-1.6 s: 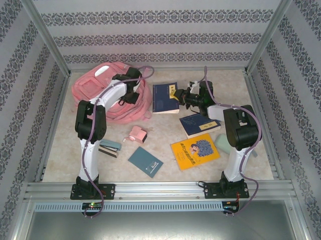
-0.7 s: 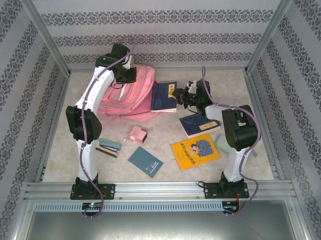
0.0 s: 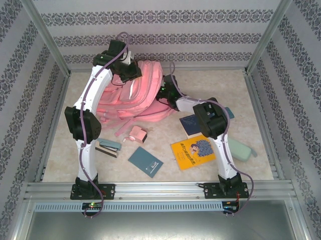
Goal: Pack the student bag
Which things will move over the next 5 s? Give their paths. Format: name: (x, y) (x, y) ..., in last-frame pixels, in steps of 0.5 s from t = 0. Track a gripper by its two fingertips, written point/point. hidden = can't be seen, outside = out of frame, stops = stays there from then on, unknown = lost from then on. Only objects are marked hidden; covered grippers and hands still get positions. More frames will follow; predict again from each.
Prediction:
pink backpack: (132, 93) (132, 93) (132, 93) (131, 96) (127, 98) (126, 96) stops
navy book with yellow label: (200, 124) (200, 124) (200, 124) (200, 124) (200, 124) (199, 123) (194, 121) (189, 118) (187, 117) stops
robot's left gripper: (140, 76)/(140, 76) (141, 75)/(141, 74) (141, 77)/(141, 76) (138, 83)/(139, 83) (149, 89)/(156, 88) (164, 98)/(170, 97) (165, 102)/(172, 101) (175, 114)/(182, 113) (173, 114)/(180, 114) (174, 112)/(181, 112) (181, 112)/(186, 111)
robot's right gripper: (144, 86)/(144, 87) (130, 86)/(133, 91) (144, 84)/(150, 93) (170, 90)/(176, 98) (198, 109)/(207, 117) (203, 126)/(213, 134) (195, 110)/(204, 116) (192, 118)/(200, 123) stops

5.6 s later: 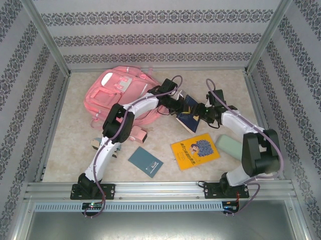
pink backpack: (125, 96) (125, 96) (125, 96) (125, 96) (125, 96) (125, 96) (129, 94) (131, 91) (133, 89) stops
navy book with yellow label: (190, 114) (188, 90) (188, 89) (187, 91) (188, 95) (185, 97) (177, 97) (162, 94) hidden hidden hidden
robot's left gripper: (188, 113)/(189, 112) (185, 90)/(186, 89) (185, 90)/(186, 89) (173, 90)/(178, 88) (143, 97)/(151, 99) (146, 103)/(146, 103) (145, 89)/(145, 89) (137, 76)/(137, 76) (138, 71)/(138, 70) (140, 70)/(140, 70) (140, 71)/(141, 71)
robot's right gripper: (193, 112)/(201, 116) (195, 95)/(201, 103) (192, 90)/(193, 93) (193, 91)/(193, 92) (192, 95)/(193, 96) (190, 96)/(190, 97) (181, 98)/(181, 99) (167, 96)/(167, 96) (152, 86)/(152, 86) (134, 86)/(135, 87) (134, 90)/(138, 96)

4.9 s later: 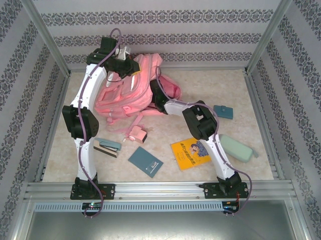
pink backpack: (134, 88) (137, 89) (136, 90) (133, 92) (131, 96) (130, 97) (130, 96) stops
yellow illustrated book: (195, 151) (195, 151) (195, 151) (195, 151) (195, 151) (194, 149) (191, 141) (187, 131) (187, 130) (186, 128) (186, 127)
robot's left gripper: (140, 70)/(140, 70) (142, 71)/(142, 71) (142, 72)/(142, 72) (141, 76)/(141, 76) (142, 88)/(145, 87) (141, 85)/(147, 83) (144, 91)/(151, 90) (160, 109)/(167, 107) (168, 122)/(175, 121) (170, 128)/(177, 127) (173, 127)/(178, 125)
robot's right gripper: (132, 89)/(136, 95) (144, 94)/(145, 94) (144, 92)/(145, 93) (167, 86)/(170, 90) (188, 116)/(194, 120) (194, 147)/(201, 150) (188, 129)/(195, 132) (185, 113)/(192, 116) (194, 134)/(201, 138) (193, 135)/(198, 139) (193, 134)/(197, 136)

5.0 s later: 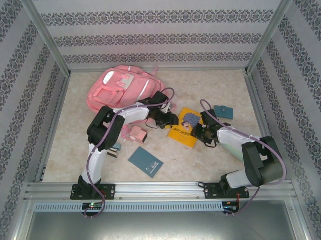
yellow illustrated book: (186, 127) (191, 125) (192, 126) (193, 126) (193, 126) (194, 126) (195, 126) (196, 125) (194, 127) stops
robot's left gripper: (173, 127)/(178, 125) (181, 119)/(185, 116) (181, 121)/(185, 118) (182, 118)/(186, 114) (183, 119)/(187, 116) (181, 124)/(185, 123) (184, 120)/(188, 118) (189, 115)/(192, 112) (184, 130)/(188, 129) (186, 123)/(191, 121) (179, 121)/(185, 121)
robot's right gripper: (193, 134)/(197, 137) (195, 134)/(200, 136) (196, 134)/(200, 137) (197, 135)/(201, 137) (197, 135)/(201, 138) (197, 135)/(201, 138) (198, 136)/(202, 139) (198, 136)/(202, 139) (198, 133)/(203, 137) (200, 130)/(206, 134) (200, 131)/(206, 135)

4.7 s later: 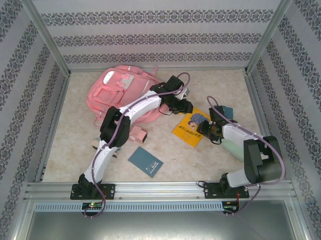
yellow illustrated book: (193, 127) (193, 127) (193, 127) (194, 127) (195, 124) (195, 109) (193, 102) (193, 101) (192, 105) (191, 110) (189, 112)
robot's left gripper: (186, 113)/(191, 113) (179, 121)/(185, 121) (181, 123)/(187, 124) (190, 122)/(194, 120) (190, 126)/(192, 125) (191, 107)/(192, 105) (190, 99)/(191, 97) (189, 99)/(190, 98) (176, 100)/(181, 97) (148, 96)/(156, 97) (144, 97)/(152, 100)
robot's right gripper: (200, 130)/(206, 134) (199, 131)/(206, 135) (199, 130)/(205, 134) (200, 130)/(206, 134) (198, 128)/(206, 133) (198, 111)/(206, 120) (195, 103)/(198, 113) (195, 101)/(195, 105) (196, 106)/(196, 108) (193, 113)/(194, 114) (191, 114)/(192, 115)

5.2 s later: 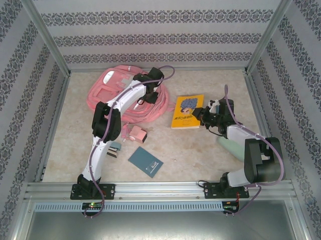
pink backpack: (127, 94) (128, 94) (130, 92) (132, 91) (133, 91) (133, 91) (133, 91) (133, 91) (133, 92) (134, 94) (134, 95)
yellow illustrated book: (188, 112) (179, 105) (163, 96) (153, 91) hidden hidden hidden hidden hidden hidden hidden
robot's left gripper: (147, 99)/(149, 100) (145, 91)/(145, 91) (137, 78)/(137, 78) (138, 76)/(139, 76) (140, 77)/(140, 76) (139, 76)/(139, 76) (139, 76)/(139, 76) (140, 77)/(141, 77) (140, 78)/(140, 78) (139, 79)/(141, 78) (134, 86)/(143, 83)
robot's right gripper: (190, 113)/(191, 115) (182, 107)/(183, 108) (165, 96)/(166, 98) (145, 92)/(146, 93) (132, 88)/(135, 92) (139, 88)/(144, 94) (144, 94)/(148, 98) (138, 95)/(139, 96) (141, 96)/(143, 99) (159, 101)/(163, 103) (151, 136)/(156, 135)

